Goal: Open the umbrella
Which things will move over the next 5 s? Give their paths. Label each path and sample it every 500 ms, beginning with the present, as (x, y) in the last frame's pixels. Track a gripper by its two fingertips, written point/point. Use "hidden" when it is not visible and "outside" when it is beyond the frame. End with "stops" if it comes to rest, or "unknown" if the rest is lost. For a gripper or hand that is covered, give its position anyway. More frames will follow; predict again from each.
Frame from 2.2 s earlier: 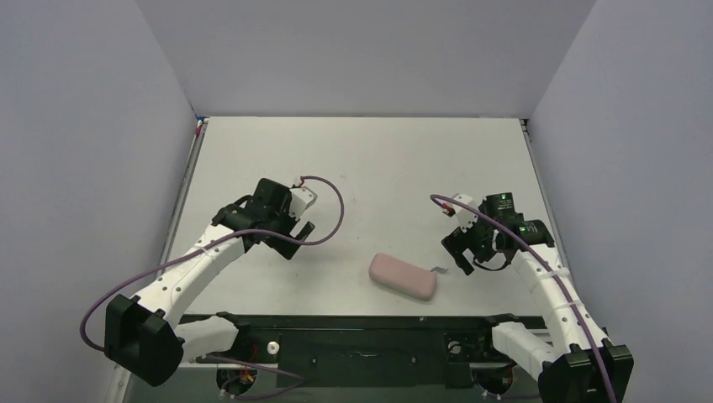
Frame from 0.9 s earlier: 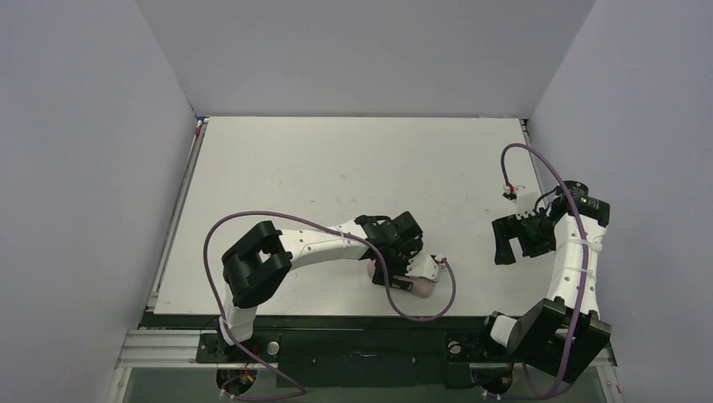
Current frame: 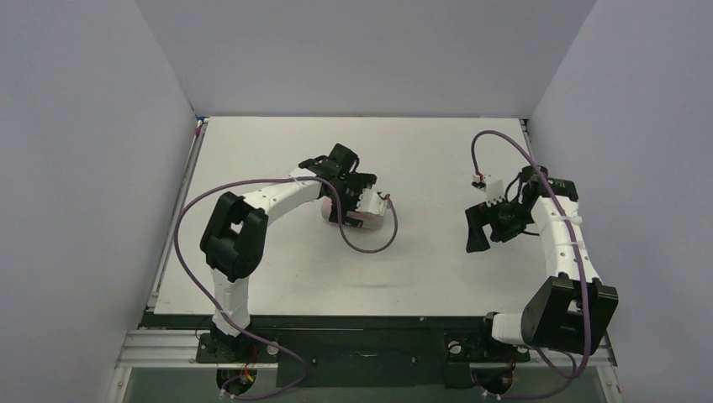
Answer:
pink zippered case: (353, 212) (354, 210) (354, 210) (362, 212) (370, 213) (372, 220) (389, 231) (402, 240) stops
robot's left gripper: (360, 192)/(351, 222) (291, 197)/(315, 208) (310, 198)/(327, 206) (356, 225)/(366, 235) (305, 200)/(325, 205) (285, 208)/(308, 216) (329, 240)/(340, 256) (352, 243)/(358, 252) (366, 248)/(371, 257) (374, 247)/(378, 254) (377, 243)/(380, 247)
robot's right gripper: (467, 249)/(489, 238) (406, 197)/(422, 187) (389, 213)/(407, 209) (406, 218)/(428, 218) (371, 210)/(393, 196) (381, 237)/(390, 218) (413, 252)/(419, 233) (417, 260)/(422, 240) stops

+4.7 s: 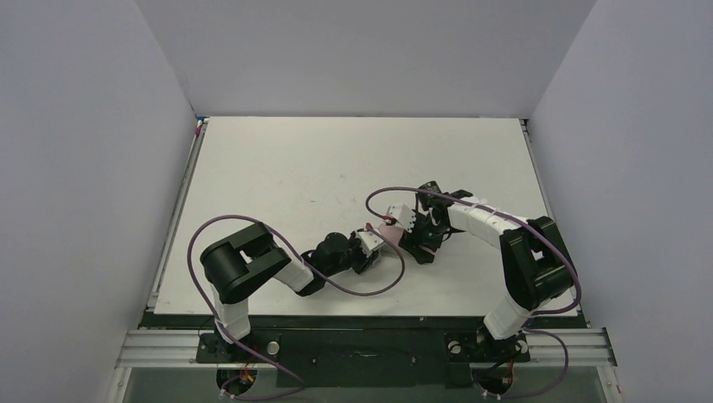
robot's left gripper: (376, 246)/(381, 253) (376, 243)/(378, 244) (367, 236)/(368, 238) (371, 246)/(378, 257) (379, 242)/(385, 252) (382, 242)/(384, 245) (381, 242)/(383, 244) (375, 240)/(377, 241) (376, 247)/(377, 249) (375, 248)/(376, 250) (378, 238)/(379, 240)
robot's right gripper: (419, 262)/(425, 243) (419, 262)/(426, 244) (422, 262)/(428, 244) (423, 263)/(429, 245) (424, 265)/(429, 247) (424, 265)/(431, 247) (424, 265)/(431, 247) (425, 264)/(431, 247) (428, 266)/(429, 246) (430, 263)/(423, 243) (432, 243)/(433, 220)

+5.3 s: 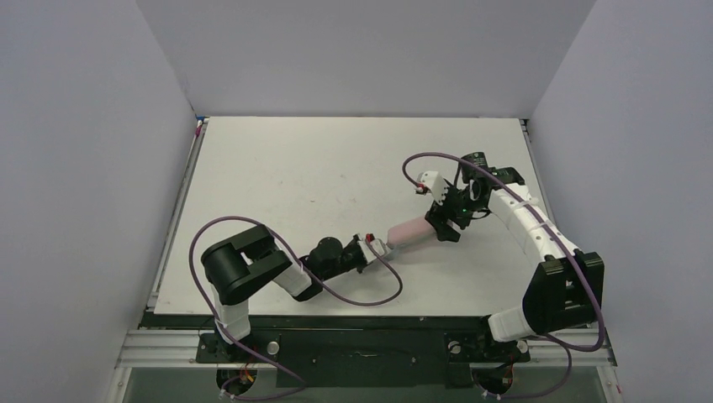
pink zippered case: (418, 230) (418, 247) (413, 244) (414, 241) (406, 239) (402, 241) (401, 241) (393, 235) stops
robot's left gripper: (384, 245)/(385, 246) (381, 253)/(382, 254) (388, 265)/(389, 267) (398, 271)/(398, 273) (399, 271)/(399, 273) (386, 268)/(387, 270) (381, 258)/(382, 260) (383, 251)/(383, 253) (391, 254)/(392, 256) stops
robot's right gripper: (440, 237)/(449, 216) (450, 239)/(467, 226) (442, 243)/(463, 243) (415, 243)/(435, 245) (408, 247)/(415, 248) (408, 247)/(413, 248) (406, 248)/(411, 248) (408, 227)/(417, 221) (422, 240)/(438, 238) (404, 238)/(419, 241) (413, 239)/(417, 240)

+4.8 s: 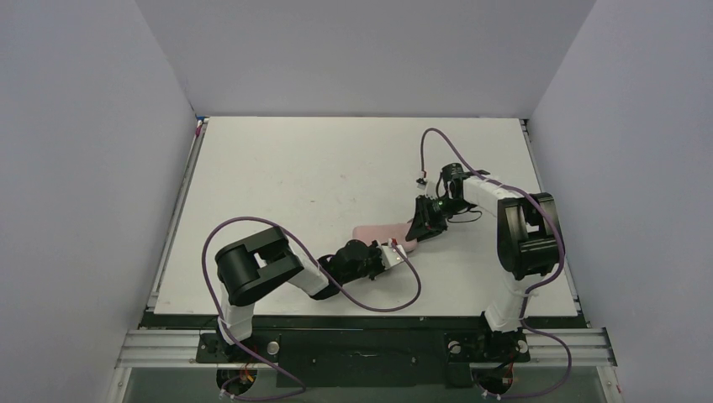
pink zippered case: (385, 238) (394, 237) (400, 235) (401, 230) (399, 228) (397, 228) (395, 227) stops
robot's left gripper: (393, 254)/(394, 256) (380, 252)/(381, 254) (373, 251)/(374, 252) (374, 251)/(375, 253) (387, 258)/(388, 260) (387, 259)/(388, 261) (389, 259)/(390, 261) (379, 258)/(380, 260) (379, 257)/(380, 258) (393, 259)/(394, 261) (397, 258)/(398, 260)
robot's right gripper: (409, 240)/(412, 241) (419, 240)/(423, 241) (425, 237)/(430, 237) (424, 220)/(445, 220) (418, 236)/(440, 244) (394, 227)/(411, 233) (394, 229)/(397, 229) (403, 230)/(406, 231) (396, 222)/(413, 222) (409, 244)/(429, 251) (402, 244)/(414, 247)

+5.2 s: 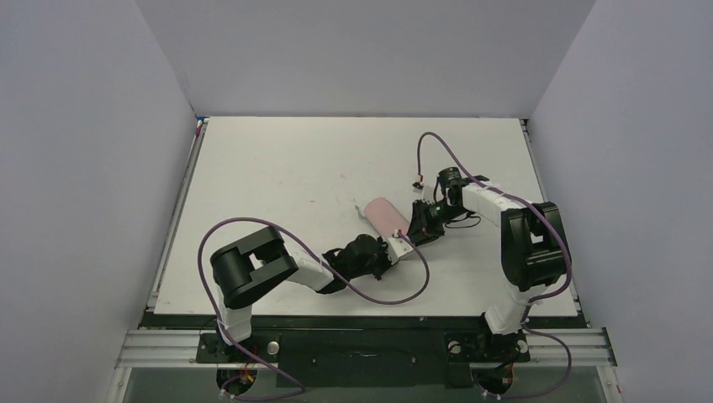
robot's left gripper: (397, 258)/(398, 260) (382, 249)/(383, 251) (376, 237)/(377, 238) (354, 222)/(372, 241) (324, 215)/(347, 233) (306, 212)/(330, 231) (299, 212)/(325, 230) (296, 213)/(322, 232) (294, 213)/(320, 233) (293, 215)/(318, 235) (284, 214)/(311, 233)
robot's right gripper: (406, 245)/(408, 246) (409, 250)/(412, 250) (414, 249)/(417, 249) (414, 252)/(427, 250) (414, 227)/(426, 223) (406, 218)/(414, 215) (390, 236)/(407, 225) (414, 208)/(424, 204) (398, 226)/(413, 218) (385, 236)/(402, 222) (396, 231)/(400, 227)

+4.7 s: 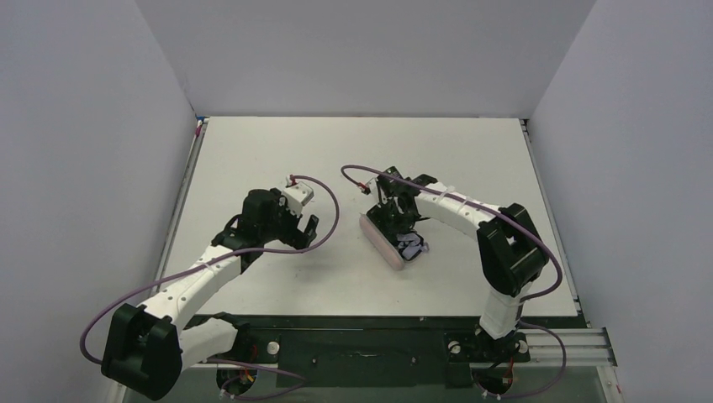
pink zippered case: (391, 237) (382, 217) (372, 200) stops
lavender folding umbrella: (398, 234) (390, 212) (380, 186) (397, 157) (413, 144) (425, 139) (431, 136) (436, 136) (439, 140) (433, 151) (424, 159)
robot's left gripper: (290, 216)/(316, 235) (275, 210)/(303, 226) (250, 192)/(281, 205) (261, 172)/(290, 186) (314, 148)/(335, 169) (386, 175)/(400, 193) (409, 174)/(415, 180) (407, 193)/(408, 194) (397, 215)/(403, 232) (376, 171)/(387, 195) (403, 186)/(410, 203)
robot's right gripper: (390, 240)/(404, 227) (389, 222)/(396, 217) (373, 181)/(381, 177) (394, 154)/(401, 152) (419, 146)/(426, 149) (427, 135)/(433, 140) (429, 135)/(435, 140) (437, 133)/(443, 138) (441, 131)/(448, 134) (428, 146)/(436, 147) (421, 155)/(428, 156)

